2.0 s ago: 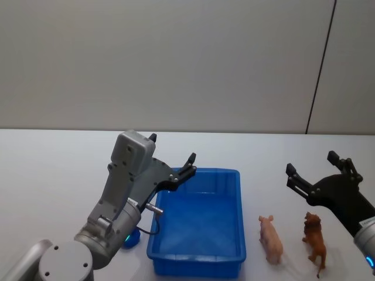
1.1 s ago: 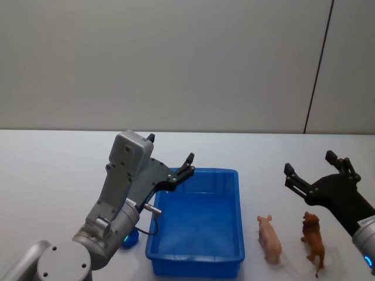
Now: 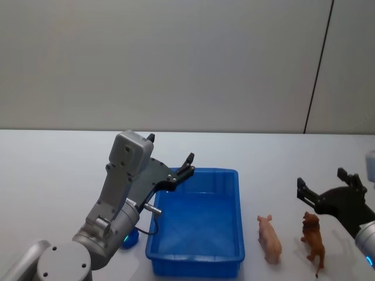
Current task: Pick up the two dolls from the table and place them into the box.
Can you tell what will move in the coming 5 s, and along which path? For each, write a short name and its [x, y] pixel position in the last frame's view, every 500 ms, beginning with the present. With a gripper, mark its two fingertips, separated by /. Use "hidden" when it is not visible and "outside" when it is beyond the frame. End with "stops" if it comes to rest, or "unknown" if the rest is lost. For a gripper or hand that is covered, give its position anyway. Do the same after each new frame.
brown toy lion: [314, 239] [314, 239] [314, 239] [314, 239] [311, 236] [306, 213] [278, 196] [239, 193] [222, 207] [204, 222] [187, 236]
robot's right gripper: [299, 184]/[336, 174] [298, 211]/[334, 201] [298, 233]/[334, 223] [297, 247]/[323, 241] [301, 245]/[312, 243] [297, 222]/[308, 218] [271, 207]/[281, 202] [230, 205]/[239, 199] [194, 212]/[212, 196] [197, 213]/[226, 192] [226, 211]/[259, 193]

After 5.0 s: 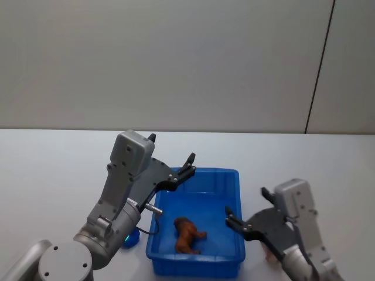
pink toy pig: [270, 239] [270, 239] [270, 239] [270, 238] [268, 234] [268, 216] [247, 189] [203, 215] stops
robot's right gripper: [226, 211]/[259, 193] [253, 220]/[290, 207] [258, 235]/[293, 223] [256, 243]/[282, 234] [259, 243]/[272, 238] [259, 223]/[273, 218] [236, 198]/[249, 191] [202, 191]/[222, 180] [202, 193]/[234, 176] [235, 195]/[270, 183] [252, 199]/[288, 189]

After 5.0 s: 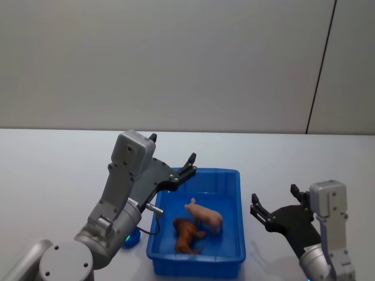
robot's left gripper: [152, 136]/[189, 154] [143, 136]/[180, 153] [120, 147]/[158, 161] [105, 167]/[141, 177] [97, 186]/[132, 196] [95, 199]/[128, 210] [98, 205]/[130, 216] [102, 207]/[133, 218] [107, 207]/[138, 218] [109, 203]/[140, 214] [111, 200]/[142, 212]
robot's right gripper: [252, 199]/[288, 189] [256, 200]/[293, 191] stops

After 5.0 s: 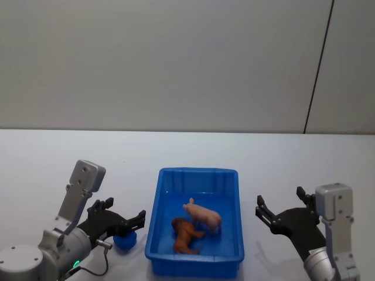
blue toy duck: [125, 237] [125, 237] [125, 237] [125, 237] [125, 237] [125, 234] [126, 217] [132, 189] [155, 172] [192, 196] [221, 244]
robot's left gripper: [111, 200]/[142, 212] [110, 205]/[140, 217] [109, 207]/[139, 220] [113, 213]/[140, 225] [118, 217]/[132, 223] [121, 221]/[128, 224] [122, 205]/[127, 207] [128, 174]/[130, 175] [152, 154]/[154, 156] [180, 146]/[190, 155] [192, 139]/[213, 161]

